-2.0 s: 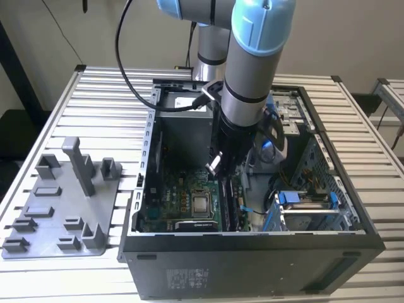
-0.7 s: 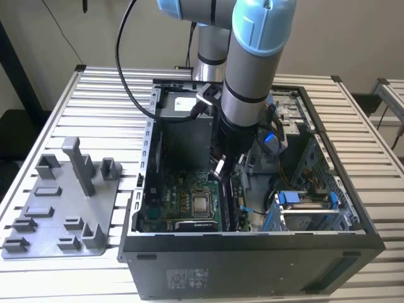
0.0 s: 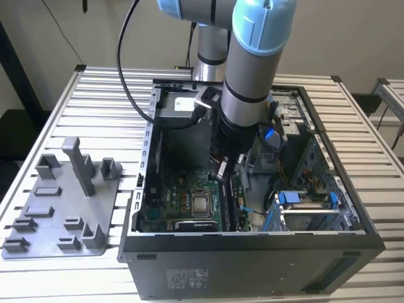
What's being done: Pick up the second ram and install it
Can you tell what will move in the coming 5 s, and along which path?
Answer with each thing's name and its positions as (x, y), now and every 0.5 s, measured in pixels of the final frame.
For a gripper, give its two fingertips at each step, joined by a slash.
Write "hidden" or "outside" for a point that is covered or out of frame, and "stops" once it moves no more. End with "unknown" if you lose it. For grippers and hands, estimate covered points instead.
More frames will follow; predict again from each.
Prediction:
black robot gripper: (229, 179)/(231, 176) (230, 180)/(231, 176) (230, 180)/(231, 176) (230, 180)/(230, 176) (230, 181)/(230, 177) (230, 181)/(230, 177) (230, 181)/(230, 177) (231, 183)/(230, 179) (232, 188)/(232, 184) (233, 192)/(232, 188) (233, 193)/(232, 190)

